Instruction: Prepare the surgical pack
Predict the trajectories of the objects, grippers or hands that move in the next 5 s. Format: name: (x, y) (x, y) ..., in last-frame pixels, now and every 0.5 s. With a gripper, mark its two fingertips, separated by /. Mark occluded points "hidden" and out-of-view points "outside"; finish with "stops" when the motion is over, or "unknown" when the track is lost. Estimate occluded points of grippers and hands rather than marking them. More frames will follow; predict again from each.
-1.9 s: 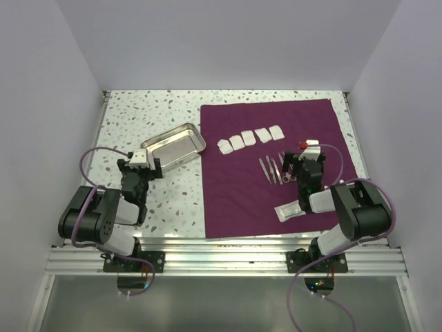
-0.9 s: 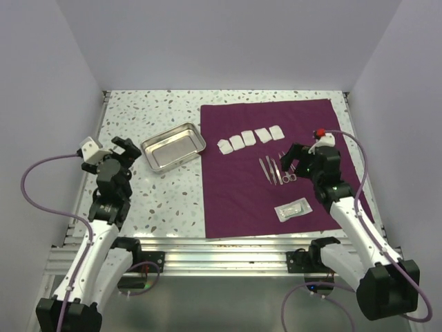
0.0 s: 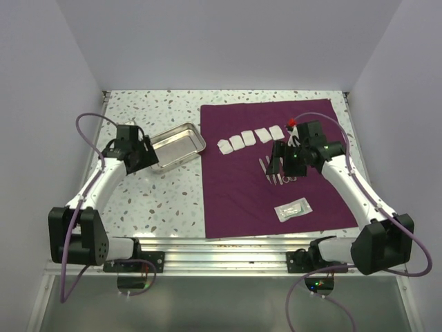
steel tweezers: (271, 170) (271, 170) (271, 170) (271, 170) (271, 170) (271, 170) (271, 170) hidden (242, 156) (235, 158) (221, 163)
robot's left gripper: (140, 167)/(156, 161) (146, 173)/(155, 168) (144, 175)/(150, 172) (136, 180)/(150, 173) (134, 169)/(152, 160) (170, 162)/(183, 158) (177, 165)/(190, 161) (179, 163)/(192, 159) (194, 154)/(208, 148) (224, 158)/(235, 153) (232, 156)/(232, 156)
robot's right gripper: (267, 172)/(284, 174) (267, 171)/(285, 173) (255, 155)/(270, 157) (252, 146)/(267, 148) (271, 165)/(283, 167) (271, 176)/(278, 176) (271, 180)/(277, 180) (274, 183)/(275, 183) (265, 171)/(266, 171) (236, 179)/(237, 179) (231, 181)/(237, 180)

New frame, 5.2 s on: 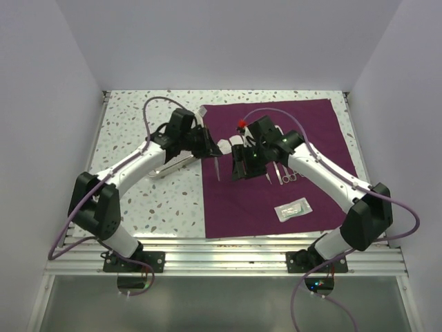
steel tweezers: (217, 165) (167, 152) (170, 156) (170, 158) (171, 158) (171, 158) (171, 158) hidden hidden hidden hidden
flat steel tweezers: (278, 172) (278, 172) (278, 172) (278, 172) (278, 172) (278, 172) (278, 172) (271, 166) (255, 156) (243, 156) (240, 161)
robot's left gripper: (221, 153)/(221, 153) (168, 141)/(168, 141) (175, 147)/(175, 147) (174, 150)/(174, 150) (172, 147)/(181, 151) (181, 139)/(193, 140) (198, 151)/(209, 152) (207, 152)/(220, 153) (231, 157)/(245, 158) (229, 155)/(243, 155) (225, 146)/(240, 146)
robot's right gripper: (232, 179)/(244, 177) (251, 181)/(266, 179) (261, 176)/(271, 175) (263, 171)/(269, 169) (270, 166)/(279, 164) (273, 166)/(278, 165) (274, 163)/(276, 162) (274, 162)/(274, 162) (250, 138)/(250, 138) (243, 141)/(243, 141) (242, 149)/(242, 149)

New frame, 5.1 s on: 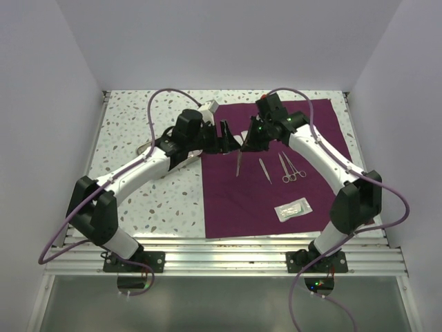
flat steel tweezers: (239, 162) (236, 158) (224, 156) (192, 148) hidden (157, 158) (157, 158) (157, 158) (157, 158) (157, 158) hidden
ring-handled forceps: (294, 167) (294, 167) (294, 167) (294, 167) (294, 167) (294, 167) (294, 167) (294, 167) (294, 168) (293, 169) (279, 163)
robot's left gripper: (225, 147)/(240, 146) (232, 154)/(241, 154) (236, 156)/(238, 156) (195, 144)/(196, 144) (165, 146)/(166, 147) (155, 148)/(169, 153) (179, 145)/(193, 146) (184, 148)/(197, 149) (185, 148)/(198, 149) (189, 149)/(203, 150) (227, 152)/(240, 152)
robot's right gripper: (242, 149)/(242, 149) (239, 146)/(239, 146) (238, 145)/(238, 146) (246, 135)/(261, 140) (268, 149)/(283, 149) (285, 156)/(292, 155) (287, 162)/(295, 161) (287, 163)/(293, 162) (288, 163)/(291, 163) (291, 164)/(292, 164) (279, 153)/(281, 154)

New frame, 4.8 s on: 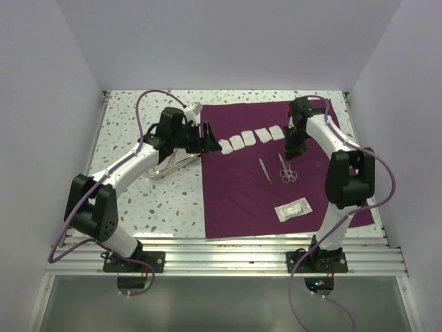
slim pointed steel instrument: (265, 171) (265, 171) (265, 171) (265, 171) (265, 171) (265, 171) hidden hidden hidden (258, 151) (245, 149)
ring-handled forceps: (288, 166) (257, 156) (250, 156) hidden (166, 160) (163, 161) stops
robot's left gripper: (208, 149)/(222, 148) (243, 156)/(255, 155) (251, 160)/(252, 160) (202, 141)/(202, 141) (166, 153)/(166, 153) (161, 140)/(174, 145) (175, 137)/(189, 139) (180, 140)/(195, 142) (184, 141)/(199, 143) (208, 153)/(223, 148) (228, 147)/(239, 138)
robot's right gripper: (287, 158)/(289, 158) (258, 147)/(260, 148) (251, 147)/(253, 147) (257, 132)/(269, 134) (272, 149)/(281, 149) (266, 179)/(272, 178) (269, 183)/(274, 182) (270, 183)/(273, 182) (271, 183)/(271, 183) (268, 172)/(268, 172) (246, 166)/(246, 166)

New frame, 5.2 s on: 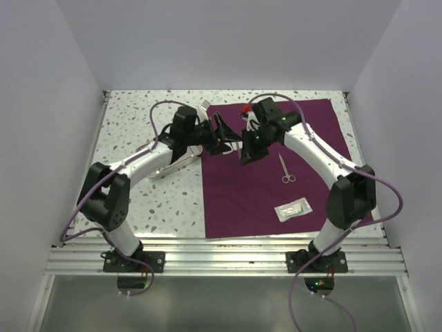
purple cloth: (278, 168) (278, 168) (278, 168) (278, 168) (278, 168) (277, 168) (273, 169) (266, 171) stops
slim pointed steel instrument: (239, 148) (221, 134) (179, 150) (164, 160) (162, 159) (161, 159) (161, 159) hidden hidden hidden hidden
steel scissors: (286, 170) (286, 170) (286, 170) (286, 170) (285, 170) (284, 169) (278, 164) (268, 163) (270, 165) (274, 167) (272, 168)
sealed suture packet: (294, 210) (294, 210) (294, 210) (294, 210) (294, 210) (293, 209) (285, 207) (267, 207) (265, 208) stops
white gauze pad: hidden hidden hidden (276, 133) (276, 133) (276, 132) (272, 129) (266, 124) (268, 125) (271, 127) (269, 128)
robot's left gripper: (231, 148)/(241, 139) (229, 137)/(229, 137) (171, 153)/(171, 153) (160, 153)/(173, 158) (168, 145)/(183, 148) (176, 147)/(193, 148) (206, 152)/(222, 149) (224, 158)/(238, 157) (242, 165)/(254, 164) (246, 163)/(258, 163) (259, 175)/(265, 175)
robot's right gripper: (242, 163)/(242, 163) (231, 161)/(242, 160) (279, 165)/(289, 164) (280, 167)/(289, 165) (281, 167)/(286, 166) (283, 166)/(285, 166) (273, 155)/(275, 156) (268, 156)/(270, 156) (269, 159)/(271, 159) (272, 162)/(274, 162) (268, 161)/(270, 161)

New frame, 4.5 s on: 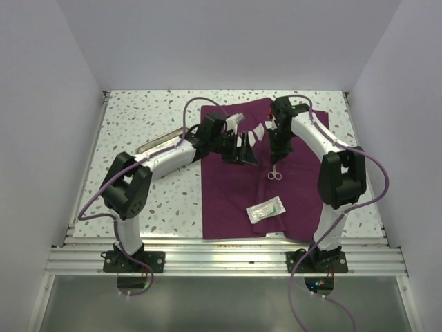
purple cloth: (267, 171) (266, 171) (266, 171) (266, 172) (266, 172) (266, 172) (266, 172) (267, 172) (277, 173) stops
steel scissors: (274, 167) (272, 168) (270, 169) (252, 167) (206, 159) (166, 154) hidden hidden hidden hidden hidden
sealed suture packet: (266, 210) (265, 210) (265, 210) (264, 210) (264, 210) (264, 210) (264, 210) (264, 210) (291, 217) stops
white gauze pad: (271, 127) (269, 128) (268, 130) (267, 132) (267, 132) (267, 132) (267, 132) (267, 132) (277, 135) stops
white gauze pad: (259, 132) (256, 132) (253, 132) (251, 131) (251, 131) (251, 131) (251, 131) (251, 131) (250, 138) stops
robot's left gripper: (246, 163)/(258, 163) (258, 175)/(264, 174) (265, 177)/(269, 176) (266, 177)/(266, 177) (215, 143)/(215, 143) (169, 153)/(169, 153) (170, 150)/(177, 150) (218, 178)/(218, 178) (216, 187)/(216, 187) (212, 183)/(212, 183) (213, 175)/(216, 175)
robot's right gripper: (272, 162)/(274, 162) (268, 161)/(270, 161) (268, 162)/(270, 162) (269, 162)/(275, 163) (284, 150)/(293, 151) (291, 152)/(291, 152) (300, 169)/(300, 169) (307, 175)/(307, 175) (330, 172)/(330, 172) (327, 162)/(327, 162) (294, 154)/(298, 155)

